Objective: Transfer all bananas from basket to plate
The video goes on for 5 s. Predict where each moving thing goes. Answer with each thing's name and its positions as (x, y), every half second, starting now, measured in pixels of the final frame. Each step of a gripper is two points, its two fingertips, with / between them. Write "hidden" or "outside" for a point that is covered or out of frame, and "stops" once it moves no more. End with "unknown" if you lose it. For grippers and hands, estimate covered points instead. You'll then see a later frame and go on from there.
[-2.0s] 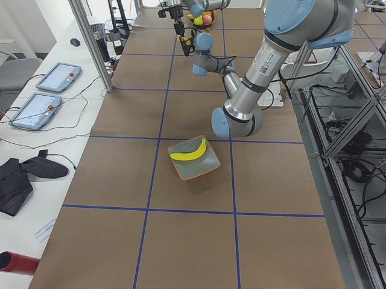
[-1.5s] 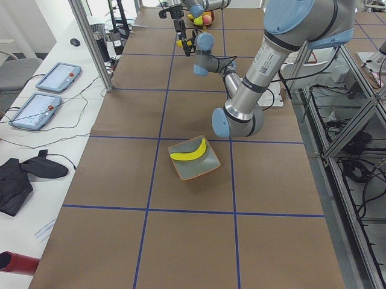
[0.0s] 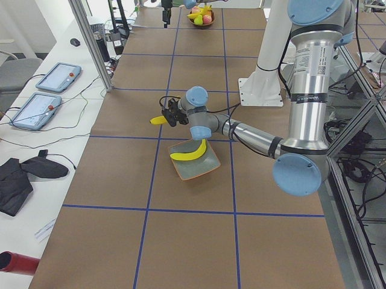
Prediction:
yellow banana: (169, 119) (176, 136) (182, 152) (187, 157) (192, 158) (194, 159) stops
robot's left gripper: (176, 119)/(171, 113) (184, 142)/(179, 136) (187, 153)/(182, 147) (194, 154)/(188, 149) (199, 156)/(194, 150) (202, 156)/(189, 144) (182, 154)/(172, 139) (159, 141)/(153, 126) (154, 136)/(149, 121) (152, 133)/(146, 119) (151, 133)/(146, 119)
robot's right gripper: (166, 28)/(169, 25) (166, 25)/(167, 21) (167, 25)/(168, 20) (167, 25)/(168, 20) (167, 25)/(168, 20) (167, 25)/(168, 20) (168, 20)/(169, 15) (175, 9)/(175, 2) (187, 4)/outside (190, 7)/(191, 2) (190, 12)/(191, 7)

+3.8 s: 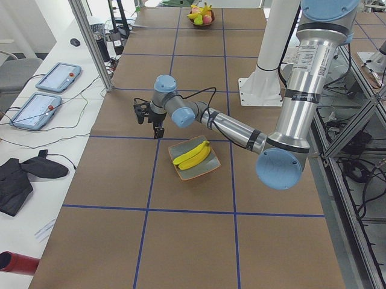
yellow banana: (198, 13) (198, 13) (198, 13) (198, 13) (198, 13) (198, 13) (198, 13) (198, 13) (197, 13) (197, 13) (188, 13)
robot's left gripper: (155, 137)/(150, 123) (152, 134)/(147, 120) (151, 133)/(146, 118) stops
robot's right gripper: (183, 3)/outside (191, 6)/(191, 1) (190, 10)/(190, 6) (191, 13)/(192, 9) (192, 16)/(193, 11) (193, 17)/(194, 12) (194, 17)/(194, 13) (193, 17)/(194, 14) (192, 17)/(193, 15) (191, 16)/(191, 14) (187, 9)/(187, 7)

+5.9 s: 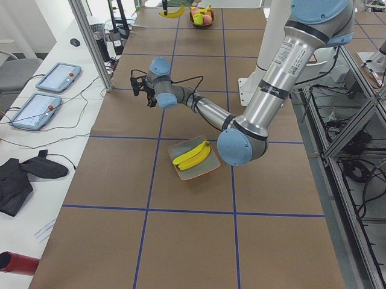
yellow banana: (174, 13) (175, 26) (177, 32) (179, 38) (181, 44) (183, 48) stops
robot's left gripper: (149, 104)/(145, 89) (165, 72)/(160, 57) (181, 59)/(176, 44) (186, 56)/(180, 41) (186, 56)/(181, 41) (186, 58)/(181, 44) (188, 58)/(183, 44) (190, 58)/(185, 44) (190, 57)/(185, 44) (190, 56)/(186, 46) (190, 54)/(188, 48)
robot's right gripper: (166, 15)/(166, 14) (165, 28)/(166, 27) (166, 35)/(167, 34) (169, 42)/(170, 41) (171, 50)/(173, 49) (173, 50)/(175, 49) stops

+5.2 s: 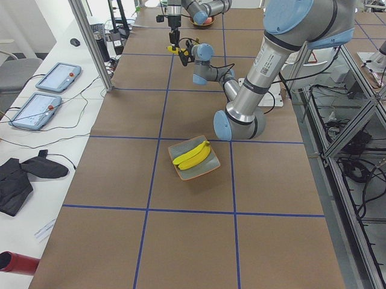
yellow banana: (184, 50) (181, 59) (177, 69) (174, 95) (171, 117) (171, 128) (173, 135) (175, 142) (179, 145) (182, 148) (185, 150)
robot's left gripper: (190, 55)/(188, 48) (190, 57)/(188, 50) (186, 70)/(184, 64) (184, 97)/(180, 91) (182, 120)/(177, 114) (180, 133)/(174, 128) (181, 139)/(175, 134) (186, 143)/(180, 138) (190, 145)/(184, 141) (192, 146)/(184, 140) (197, 143)/(184, 132)
robot's right gripper: (173, 50)/(177, 49) (172, 47)/(176, 45) (164, 36)/(170, 35) stops

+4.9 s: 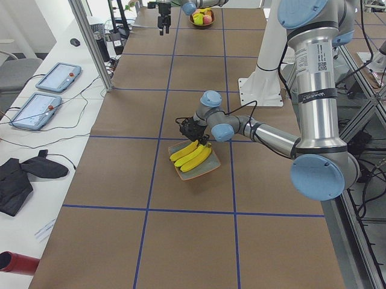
robot's left gripper: (197, 144)/(184, 133) (186, 135)/(174, 122) (168, 118)/(158, 106) (163, 114)/(153, 102) (161, 109)/(151, 97) stops
robot's right gripper: (162, 36)/(167, 34) (161, 31)/(166, 29) (162, 19)/(165, 16) (169, 11)/(171, 5) (179, 5)/outside (184, 8)/(186, 0) (190, 8)/(192, 0) (188, 8)/outside (189, 9)/(191, 1) stops

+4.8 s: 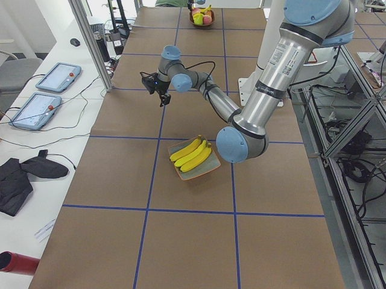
yellow banana: (203, 10) (203, 10) (203, 10) (203, 10) (203, 10) (201, 8) hidden hidden hidden hidden (183, 11)
robot's left gripper: (161, 106)/(152, 94) (161, 106)/(152, 94) (161, 106)/(152, 94) (161, 106)/(152, 95) (161, 107)/(152, 95) (161, 107)/(152, 95) (161, 107)/(152, 95) (162, 108)/(153, 96) (162, 109)/(153, 98) (162, 105)/(154, 93) (167, 87)/(161, 75)
robot's right gripper: (191, 10)/(193, 2) (192, 10)/(193, 3) (192, 10)/(193, 5) (192, 10)/(193, 6) (190, 9)/(191, 6) (191, 8)/(191, 5) (191, 1)/outside outside outside (173, 8)/(173, 6) (166, 16)/(167, 15)

